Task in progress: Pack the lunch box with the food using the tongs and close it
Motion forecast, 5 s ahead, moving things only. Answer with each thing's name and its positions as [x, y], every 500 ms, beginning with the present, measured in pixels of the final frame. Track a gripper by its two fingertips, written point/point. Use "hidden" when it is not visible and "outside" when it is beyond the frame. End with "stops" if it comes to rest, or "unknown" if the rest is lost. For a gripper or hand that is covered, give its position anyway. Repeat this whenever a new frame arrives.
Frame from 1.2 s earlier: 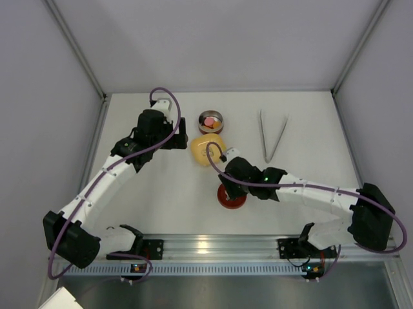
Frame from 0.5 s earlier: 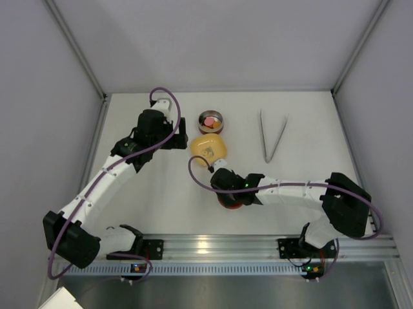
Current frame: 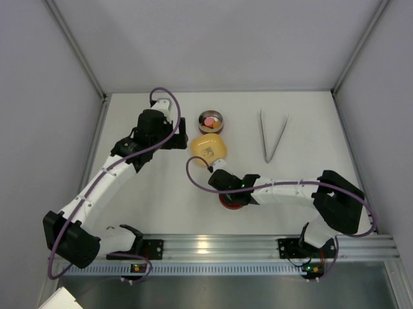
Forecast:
red round lid: [232, 196] [228, 181] [231, 143] [217, 113] [211, 114] [210, 116] [212, 115] [211, 116] [210, 120] stops
right gripper: [228, 203]/[232, 200] [226, 185]/[230, 182] [228, 144]/[232, 142] [215, 113]/[220, 113] [211, 113]/[216, 112] [211, 115]/[215, 114] [212, 114]/[217, 114] [212, 115]/[216, 115] [210, 117]/[215, 117] stops

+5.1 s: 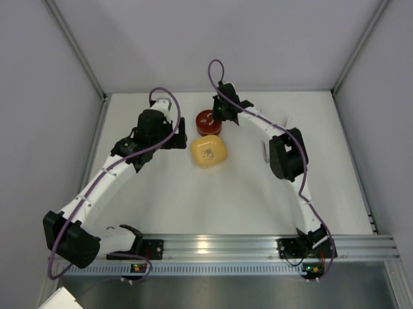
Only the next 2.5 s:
right gripper: [212, 118]/[217, 119] [210, 118]/[218, 119] [210, 118]/[219, 120] [213, 119]/[222, 121] [220, 118]/[232, 120] [260, 144]/[275, 148]

